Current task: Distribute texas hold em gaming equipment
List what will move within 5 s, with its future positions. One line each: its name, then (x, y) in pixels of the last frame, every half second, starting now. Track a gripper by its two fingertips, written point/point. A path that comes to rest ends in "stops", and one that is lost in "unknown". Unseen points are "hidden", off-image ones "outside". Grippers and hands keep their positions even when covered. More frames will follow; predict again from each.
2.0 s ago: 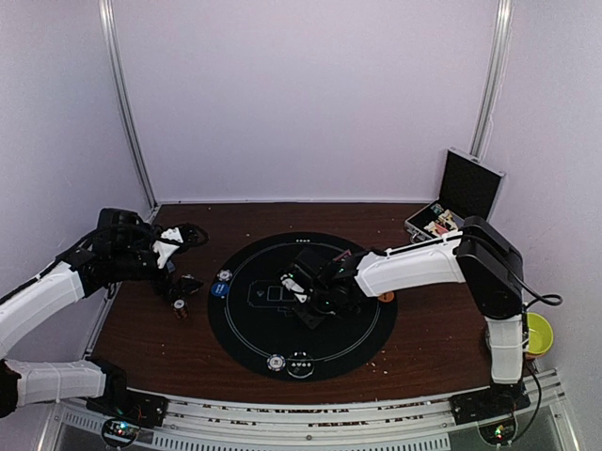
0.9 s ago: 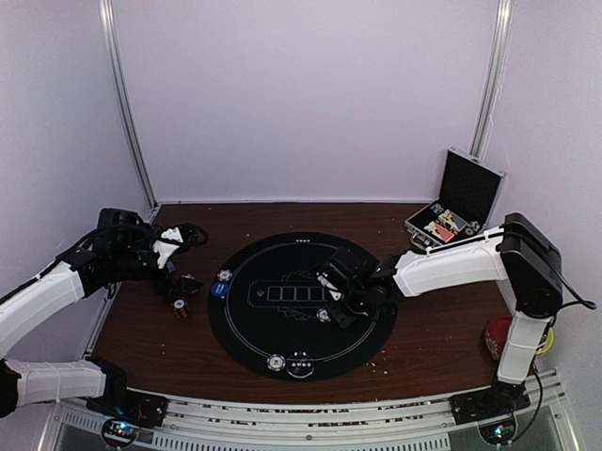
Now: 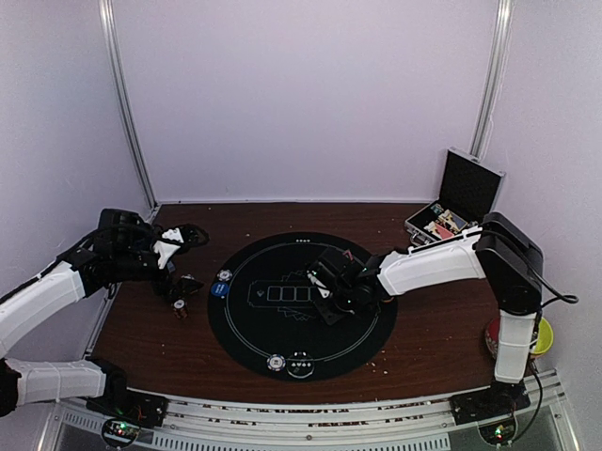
left gripper: (183, 299)/(202, 285) (183, 299)/(202, 285) (183, 299)/(202, 285) (183, 299)/(202, 285) (183, 299)/(202, 285) (183, 299)/(202, 285) (183, 298)/(202, 284) (164, 290)/(184, 276) (149, 287)/(168, 273) (151, 290)/(167, 277) (153, 290)/(167, 278)
right gripper: (328, 323)/(318, 309) (328, 323)/(319, 309) (331, 323)/(322, 309) (350, 323)/(341, 308) (378, 323)/(371, 306) (387, 322)/(380, 305) (380, 318)/(374, 295) (360, 323)/(355, 296) (348, 329)/(343, 301) stops

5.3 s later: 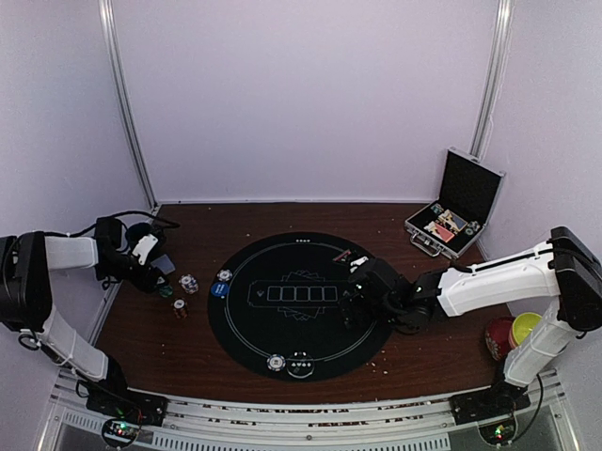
green and white poker chip: (161, 281) (161, 281) (161, 281) (161, 281) (161, 280) (160, 273) (170, 255) (206, 254) (239, 254) (235, 262) (233, 264)
left gripper: (154, 290)/(167, 279) (156, 290)/(168, 280) (157, 290)/(168, 281) (157, 290)/(168, 281) (156, 288)/(167, 279) (155, 280)/(166, 271) (166, 261)/(176, 252) (201, 261)/(212, 251) (233, 261)/(244, 252) (229, 268)/(241, 259) (228, 270)/(239, 262)

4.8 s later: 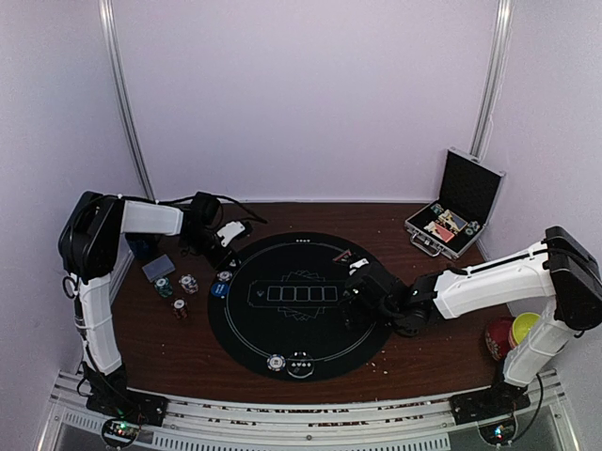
green and white poker chip: (162, 283) (162, 283) (162, 283) (162, 283) (162, 283) hidden hidden (162, 283) (162, 283) (161, 282) (176, 278)
left gripper: (228, 270)/(239, 261) (228, 271)/(239, 262) (225, 272)/(240, 261) (215, 262)/(233, 250) (160, 263)/(178, 250) (160, 297)/(177, 284) (160, 297)/(174, 285) (160, 294)/(171, 285) (158, 291)/(169, 283) (156, 288)/(167, 280) (170, 284)/(181, 274)

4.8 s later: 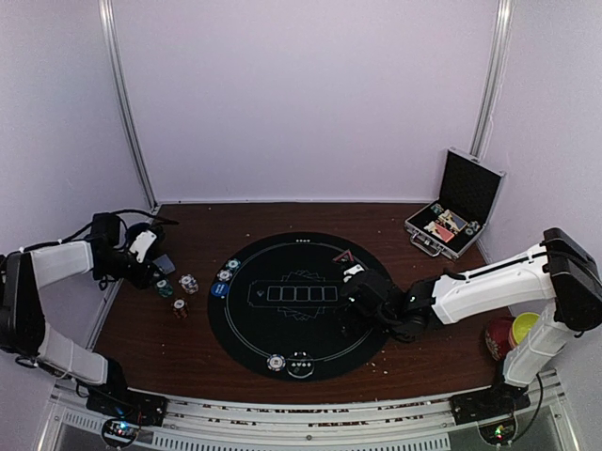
green and white poker chip: (158, 274) (203, 283) (234, 324) (251, 346) (257, 349) (260, 350) (260, 352) (257, 355) stops
left gripper: (153, 281)/(165, 272) (196, 289)/(207, 278) (226, 331)/(235, 318) (243, 352)/(252, 339) (248, 354)/(256, 342) (252, 356)/(260, 343) (251, 358)/(259, 346) (248, 361)/(256, 348) (238, 363)/(249, 345) (207, 321)/(227, 305) (164, 298)/(182, 281)
right gripper: (343, 335)/(339, 307) (343, 335)/(339, 307) (342, 335)/(338, 307) (342, 335)/(338, 307) (342, 335)/(338, 307) (342, 335)/(338, 307) (342, 335)/(338, 307) (342, 335)/(338, 307) (342, 335)/(338, 308) (341, 337)/(336, 309) (331, 353)/(326, 326)

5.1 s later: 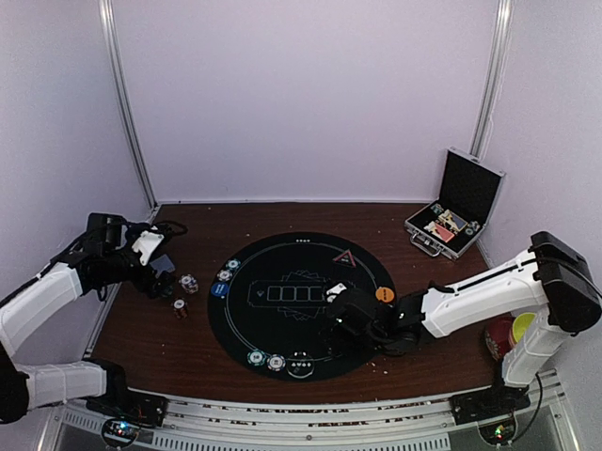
green and white poker chip: hidden (163, 284) (163, 284) (163, 284) (163, 284) (163, 284) (166, 272) (184, 265) (240, 281) (296, 298) (325, 317)
left gripper: (157, 297)/(175, 280) (151, 301)/(167, 287) (155, 299)/(171, 287) (158, 297)/(172, 287) (159, 294)/(171, 285) (158, 292)/(170, 283) (161, 280)/(172, 270) (180, 273)/(189, 262) (235, 289)/(243, 277) (290, 306)/(297, 293) (318, 324)/(324, 311)
right gripper: (329, 356)/(324, 329) (340, 361)/(333, 334) (340, 359)/(334, 333) (340, 359)/(334, 333) (340, 359)/(334, 333) (340, 359)/(334, 333) (342, 358)/(335, 332) (350, 352)/(344, 325) (372, 330)/(369, 303) (395, 309)/(394, 281) (403, 302)/(403, 273)

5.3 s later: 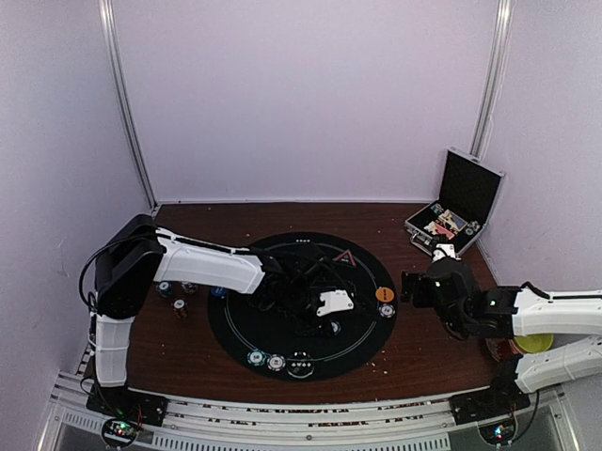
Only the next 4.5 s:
left gripper: (325, 335)/(332, 322) (322, 341)/(331, 325) (246, 279)/(268, 265) (178, 282)/(203, 267) (177, 294)/(199, 277) (173, 291)/(197, 274) stops
right gripper: (404, 302)/(404, 273) (403, 303)/(403, 274) (357, 318)/(355, 290) (325, 344)/(318, 320) (324, 356)/(315, 332) (329, 353)/(321, 328) (332, 342)/(327, 325) (335, 340)/(330, 324) (355, 337)/(349, 321) (380, 334)/(375, 318)

